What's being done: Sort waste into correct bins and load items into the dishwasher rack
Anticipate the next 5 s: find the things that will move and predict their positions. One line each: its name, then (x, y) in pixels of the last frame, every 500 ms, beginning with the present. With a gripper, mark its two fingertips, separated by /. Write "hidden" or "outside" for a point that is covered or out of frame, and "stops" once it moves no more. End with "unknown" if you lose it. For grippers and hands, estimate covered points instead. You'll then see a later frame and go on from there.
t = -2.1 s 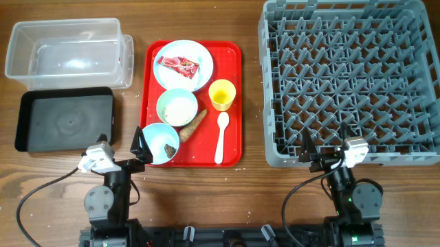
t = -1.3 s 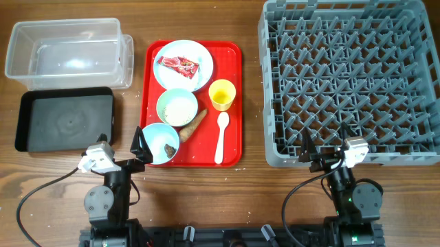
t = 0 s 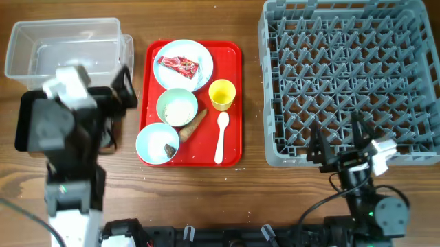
red wrapper: (179, 66) hidden hidden hidden hidden hidden hidden hidden hidden hidden (80, 62)
crumpled white napkin: (186, 69) (186, 69) (186, 69) (181, 70) (181, 73) (194, 78) (195, 82) (193, 82) (176, 75) (119, 56) (103, 64)
light blue plate: (183, 66) (183, 66) (183, 66) (171, 63) (172, 64) (183, 72) stops
green bowl: (177, 107) (177, 107) (177, 107) (177, 107) (177, 108) (184, 113) stops
brown carrot: (192, 126) (192, 126) (192, 126) (193, 126) (194, 127) (206, 133) stops
white rice: (178, 111) (178, 111) (178, 111) (178, 112) (179, 114) (185, 118) stops
robot's left gripper: (86, 75)/(126, 69) (143, 30)/(177, 31) (181, 72)/(209, 74) (197, 71)/(200, 71) (202, 63)/(202, 63) (201, 67)/(210, 66) (186, 66)/(211, 65) (192, 71)/(198, 71) (181, 46)/(181, 46) (96, 17)/(96, 17) (73, 43)/(100, 24)
robot's right gripper: (315, 122)/(352, 112) (315, 58)/(353, 59) (298, 73)/(332, 76) (298, 75)/(332, 78) (298, 75)/(332, 78) (298, 76)/(331, 79) stops

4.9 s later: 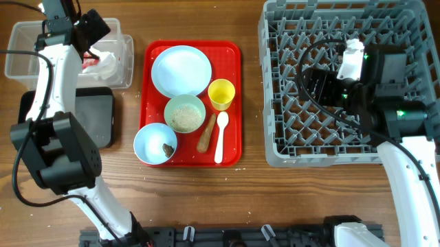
red wrapper: (81, 62) (78, 63) (75, 65) stops
yellow cup: (221, 95) (221, 95) (221, 95) (225, 90) (242, 68) (248, 61) (253, 67) (253, 67) (254, 67) (256, 62) (287, 78)
robot's left gripper: (73, 42)/(99, 24) (124, 57)/(152, 42) (199, 81)/(221, 82) (209, 93)/(210, 93) (233, 70)/(233, 70) (238, 67)/(238, 67) (249, 73)/(249, 73) (249, 71)/(249, 71) (249, 70)/(249, 70) (248, 73)/(251, 65) (229, 76)/(244, 69)
robot's right gripper: (296, 78)/(330, 82) (296, 78)/(329, 82) (296, 80)/(329, 84) (296, 82)/(329, 86) (269, 72)/(291, 68) (253, 73)/(263, 62) (250, 72)/(257, 62) (251, 71)/(257, 62) (250, 74)/(258, 66) (256, 70)/(263, 63) (284, 82)/(298, 86)

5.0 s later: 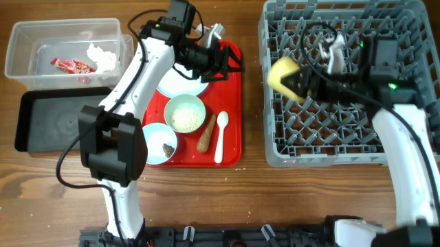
green bowl: (184, 113) (184, 113) (184, 113) (184, 113) (179, 112) (161, 107) (129, 103) (111, 99) (93, 94) (77, 90) (69, 90)
yellow cup: (287, 78) (320, 130) (308, 139) stops
white rice: (185, 118) (185, 118) (185, 118) (185, 118) (180, 117) (161, 111) (128, 107) (114, 113) (99, 118) (88, 123) (88, 123)
robot's left gripper: (229, 76)/(244, 69) (196, 71)/(219, 68) (192, 75)/(220, 71) (178, 95)/(205, 90) (199, 109)/(211, 110) (202, 115)/(202, 115) (147, 85)/(147, 85) (88, 87)/(88, 87) (75, 67)/(75, 67) (64, 80)/(64, 80) (55, 75)/(55, 75)
robot's right gripper: (284, 82)/(298, 86) (311, 127)/(335, 134) (308, 106)/(340, 115) (272, 83)/(304, 84) (276, 82)/(309, 83) (277, 81)/(311, 82) (277, 79)/(310, 80) (278, 78)/(312, 79) (279, 81)/(313, 82) stops

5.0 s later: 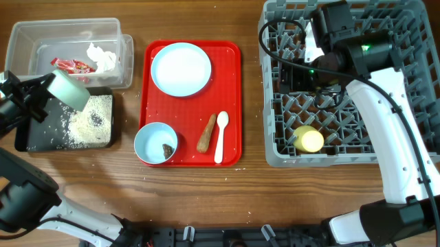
light blue plate: (181, 69) (181, 69) (181, 69) (181, 69) (179, 70) (175, 74) (175, 74) (175, 74) (175, 74) (173, 73) (171, 73)
green bowl: (69, 90) (107, 97) (192, 118) (191, 114) (191, 115) (188, 118) (188, 118) (188, 118) (194, 115) (195, 111) (196, 107)
light blue bowl: (155, 143) (155, 143) (155, 143) (155, 143) (155, 148) (144, 125) (90, 91) (129, 121) (154, 139) (159, 143) (159, 142)
brown carrot: (206, 133) (206, 133) (207, 133) (209, 134) (213, 137) stops
dark brown food scrap: (168, 150) (168, 150) (168, 150) (168, 150) hidden hidden (91, 123) (93, 127) stops
robot's left gripper: (55, 75)/(55, 75) (98, 74)/(98, 74) (209, 114)/(209, 114) (181, 120)/(189, 118) (172, 154)/(180, 154) (166, 119)/(166, 119) (78, 82)/(78, 82) (142, 106)/(142, 106) (171, 135)/(174, 134) (162, 114)/(176, 108) (111, 106)/(138, 84)
robot's right gripper: (279, 84)/(313, 85) (278, 80)/(312, 81) (277, 75)/(311, 76) (276, 73)/(311, 73) (276, 75)/(312, 74) (276, 75)/(312, 75) (276, 75)/(312, 75) (275, 76)/(312, 76) (268, 70)/(305, 68) (219, 85)/(246, 81) (207, 104)/(223, 100)

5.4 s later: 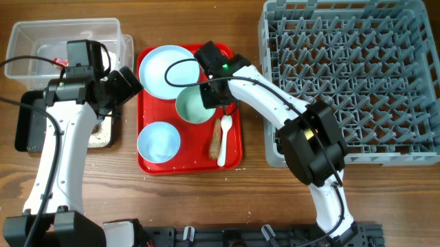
green bowl: (196, 104) (240, 76) (307, 27) (311, 26) (300, 37) (297, 40) (297, 40) hidden hidden (297, 40) (297, 40)
light blue bowl: (159, 142) (159, 142) (159, 142) (159, 142) (159, 142) (165, 136) (180, 122) hidden hidden (311, 86) (303, 96)
robot's left gripper: (108, 106)/(136, 85) (107, 106)/(136, 85) (107, 107)/(135, 85) (107, 107)/(135, 85) (107, 107)/(135, 85) (100, 102)/(128, 79) (57, 112)/(77, 79) stops
robot's right gripper: (215, 101)/(215, 101) (324, 12)/(324, 12) (329, 6)/(330, 6) (291, 30)/(308, 10) (199, 85)/(224, 67) (175, 120)/(193, 117) (182, 134)/(182, 134) (345, 55)/(345, 55) (346, 60)/(346, 60) (292, 94)/(307, 82) (202, 67)/(233, 58)

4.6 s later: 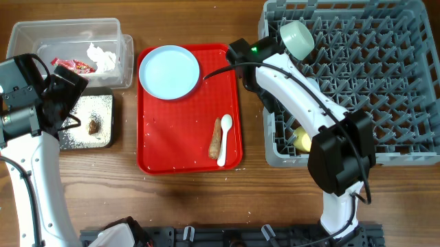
light blue plate: (169, 72) (169, 72) (169, 72) (169, 72) (172, 74) (192, 74) (223, 45) (326, 31) (348, 29) (344, 29) (343, 29)
robot's left gripper: (57, 112)/(77, 79) (57, 112)/(77, 79) (57, 112)/(77, 79) (57, 112)/(77, 79) (57, 112)/(77, 79) (57, 112)/(77, 79) (57, 112)/(77, 79) (57, 112)/(77, 79) (57, 112)/(77, 79) (57, 112)/(77, 79) (149, 94)/(172, 80)
robot's right gripper: (285, 102)/(307, 84) (199, 68)/(228, 63) (197, 101)/(223, 99) (180, 76)/(205, 74) (192, 75)/(210, 76) (217, 92)/(222, 92) (233, 55)/(234, 55) outside (347, 21)/(373, 8) (260, 54)/(297, 53) (316, 65)/(358, 71)

